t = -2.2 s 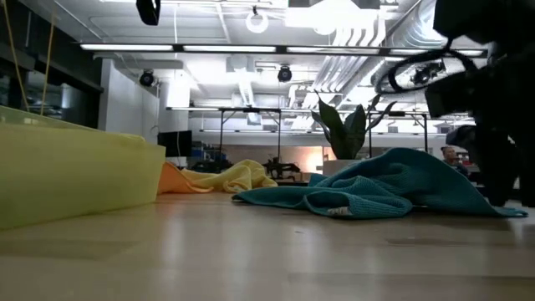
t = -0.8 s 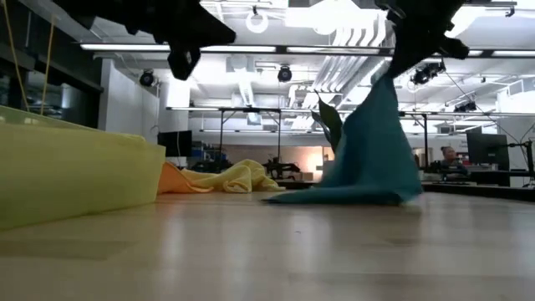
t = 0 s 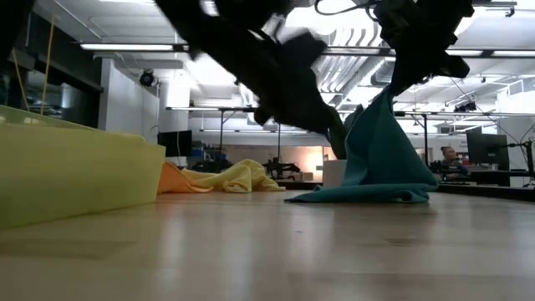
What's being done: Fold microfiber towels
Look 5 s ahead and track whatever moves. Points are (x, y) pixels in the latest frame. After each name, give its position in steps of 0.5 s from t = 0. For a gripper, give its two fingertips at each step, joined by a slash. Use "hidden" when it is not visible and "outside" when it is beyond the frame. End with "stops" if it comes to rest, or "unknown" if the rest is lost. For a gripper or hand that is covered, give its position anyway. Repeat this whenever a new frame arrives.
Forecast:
teal microfiber towel: (380, 163) (380, 163) (359, 154) (337, 144) (348, 136) (386, 131) (396, 134) (331, 136) (269, 145) (244, 152) (244, 152)
robot's left gripper: (324, 131)/(333, 127) (350, 167)/(367, 166) (340, 180)/(344, 181) (309, 98)/(309, 98) (238, 30)/(238, 30) (231, 12)/(231, 12) (265, 61)/(266, 60) (240, 80)/(241, 76) (230, 116)/(232, 113) (220, 147)/(232, 141) (209, 159)/(225, 150)
robot's right gripper: (393, 95)/(393, 95) (390, 94)/(390, 94) (389, 93)/(389, 93) (381, 77)/(381, 77) (383, 31)/(383, 31) (388, 39)/(388, 39) (387, 37)/(387, 37) (317, 51)/(317, 51) (262, 67)/(262, 67) (273, 76)/(273, 76) (274, 77)/(274, 77)

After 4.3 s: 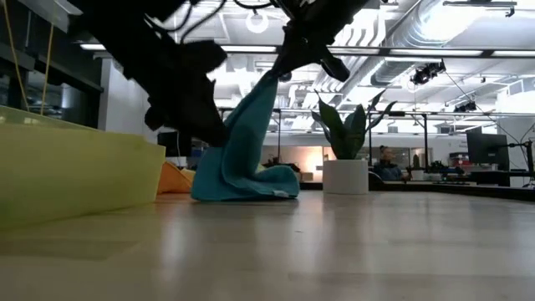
teal microfiber towel: (244, 152) (244, 152) (244, 152) (244, 152) (246, 152) (252, 148) (281, 126) (299, 107) (306, 117) (309, 140) (315, 151)
robot's left gripper: (225, 144)/(232, 141) (212, 158)/(228, 150) (201, 139)/(216, 132) (193, 180)/(209, 179) (193, 196)/(209, 196) (198, 185)/(199, 185) (218, 92)/(218, 91) (226, 40)/(226, 40) (221, 55)/(221, 55) (207, 94)/(207, 94) (196, 120)/(196, 120)
robot's right gripper: (273, 76)/(273, 76) (275, 78)/(275, 78) (275, 78)/(275, 78) (274, 78)/(274, 78) (274, 78)/(274, 78) (278, 73)/(278, 73) (347, 43)/(347, 43) (364, 40)/(364, 40) (384, 44)/(384, 44) (422, 86)/(422, 86) (489, 128)/(489, 128)

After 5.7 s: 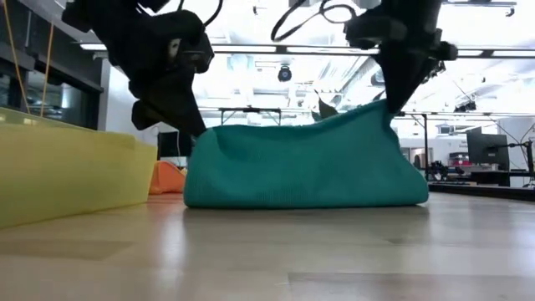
teal microfiber towel: (308, 163) (304, 173) (308, 181) (314, 192) (316, 196) (316, 196) (316, 196) (317, 197) (333, 197) (386, 198) (423, 198)
robot's left gripper: (213, 138)/(213, 138) (218, 143)/(218, 143) (218, 167)/(218, 167) (207, 170)/(211, 169) (209, 90)/(216, 83) outside outside outside outside stops
robot's right gripper: (395, 112)/(395, 112) (393, 156)/(393, 156) (385, 160)/(385, 160) (380, 159)/(385, 158) (398, 139)/(409, 138) (403, 149)/(419, 158) (389, 190)/(404, 194) (392, 203)/(406, 205) (401, 205)/(402, 205) (419, 205)/(419, 205) (519, 202)/(519, 202)

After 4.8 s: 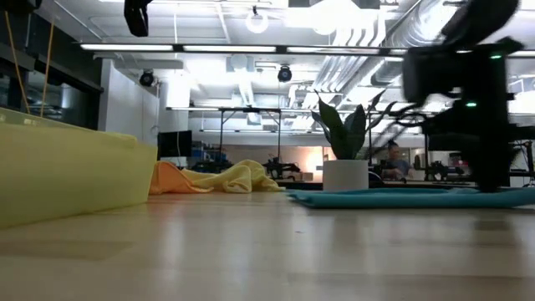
teal microfiber towel: (418, 198) (430, 198) (425, 194) (415, 189) (396, 182) (378, 175) (364, 178) (356, 191) (354, 194) (358, 194) (363, 193)
robot's right gripper: (491, 197)/(491, 197) (499, 189)/(499, 189) (477, 173)/(477, 173) (462, 161)/(462, 161) (398, 124)/(398, 124) (355, 136)/(355, 136) (331, 157)/(331, 157) (304, 140)/(318, 152) (378, 132)/(396, 139) (381, 191)/(401, 199) (398, 206)/(402, 207)

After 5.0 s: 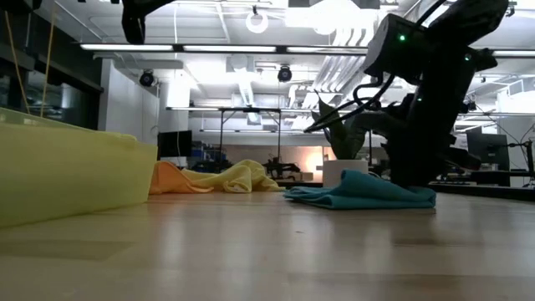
teal microfiber towel: (363, 193) (320, 116) (280, 64) (265, 48) (263, 41) (257, 37) (242, 34) (144, 25) (46, 17) (40, 15) (40, 23)
robot's left gripper: outside outside outside (265, 11)/outside (270, 32)/outside (264, 17)/outside (246, 5)/(245, 3) outside outside outside outside
robot's right gripper: (398, 206)/(402, 207) (338, 81)/(338, 81) (293, 15)/(293, 15) outside outside outside outside (314, 14)/(317, 24) (321, 30)/(324, 38) stops

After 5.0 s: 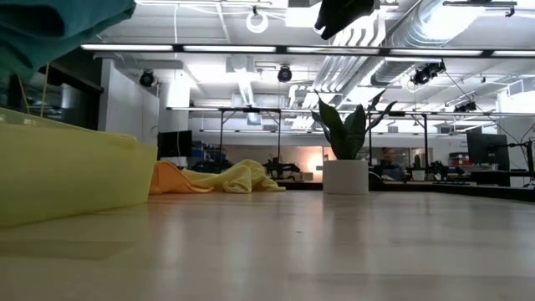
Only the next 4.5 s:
teal microfiber towel: (40, 23) hidden hidden hidden (33, 128) (33, 127) (32, 125) (32, 125) (32, 134) (32, 136)
robot's left gripper: outside outside outside (17, 93)/(17, 93) (34, 124)/(34, 122) (37, 107)/(33, 90) (73, 71)/(64, 51) (83, 57)/(83, 57) (72, 115)/(72, 115) (162, 19)/(162, 19)
robot's right gripper: (319, 29)/(324, 38) (318, 29)/(325, 39) (319, 31)/(326, 40) (319, 32)/(327, 41) (318, 31)/(328, 41) (318, 30)/(328, 41) (317, 31)/(328, 41) (318, 32)/(330, 42) (327, 38)/(336, 45) (356, 38)/(359, 43)

